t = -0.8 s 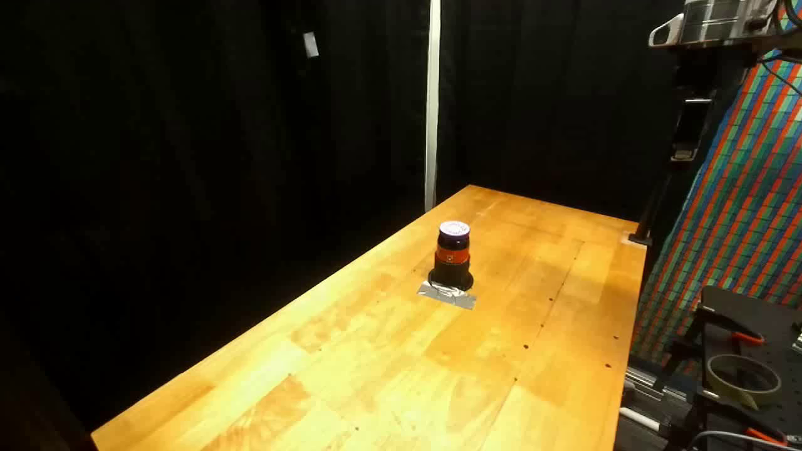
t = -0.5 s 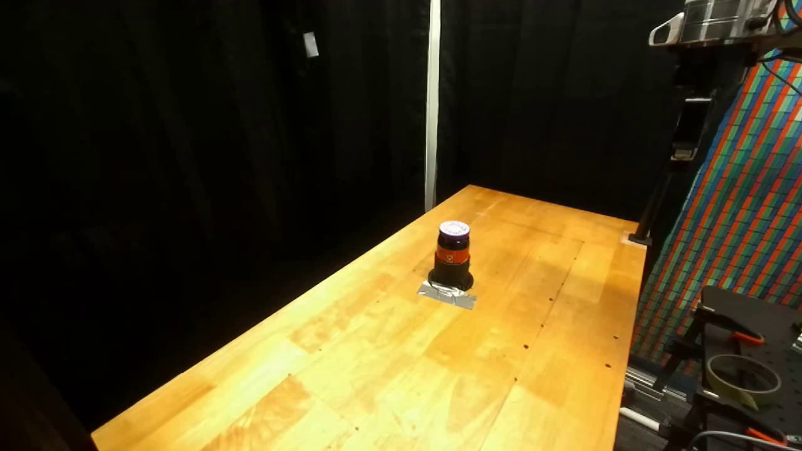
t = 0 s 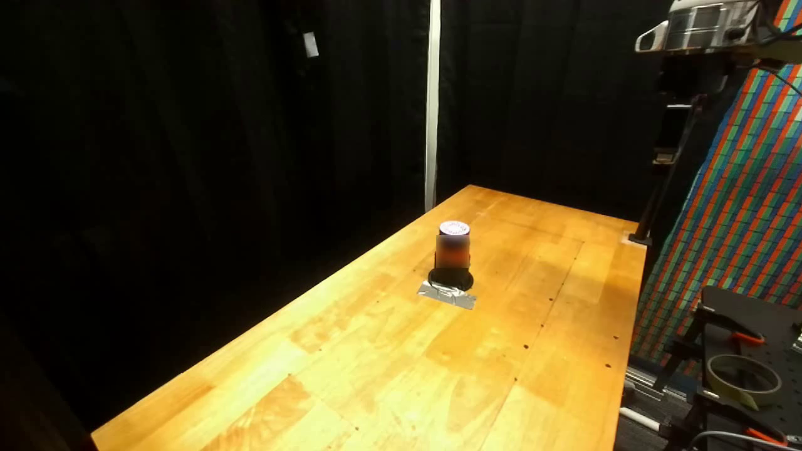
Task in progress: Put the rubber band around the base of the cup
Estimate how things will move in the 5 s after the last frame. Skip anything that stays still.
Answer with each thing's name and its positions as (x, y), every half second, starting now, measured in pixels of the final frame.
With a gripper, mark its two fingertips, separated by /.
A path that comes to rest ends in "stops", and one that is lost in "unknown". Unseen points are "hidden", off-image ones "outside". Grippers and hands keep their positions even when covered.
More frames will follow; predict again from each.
rubber band: (663, 157) (592, 172) (521, 188) (463, 201) (444, 213) (440, 226) (449, 231) (457, 235) (460, 238) stops
gripper: (664, 162)/(658, 176) (577, 167)/(568, 178) (512, 186)/(501, 198) (470, 203)/(456, 214) (448, 214)/(432, 225) (452, 226)/(436, 240) (467, 228)/(453, 245) (471, 232)/(458, 250) (476, 232)/(463, 251) (484, 238)/(472, 257) (480, 246)/(473, 257)

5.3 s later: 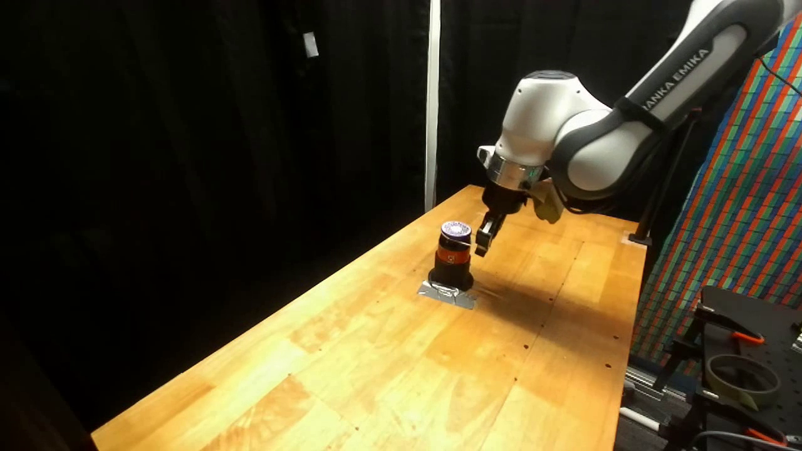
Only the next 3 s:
gripper: (481, 250)/(479, 255) (486, 239)/(483, 243) (486, 230)/(483, 233) (494, 245)/(491, 248) (504, 245)/(500, 248) (514, 251)/(511, 255) (540, 247)/(538, 250)

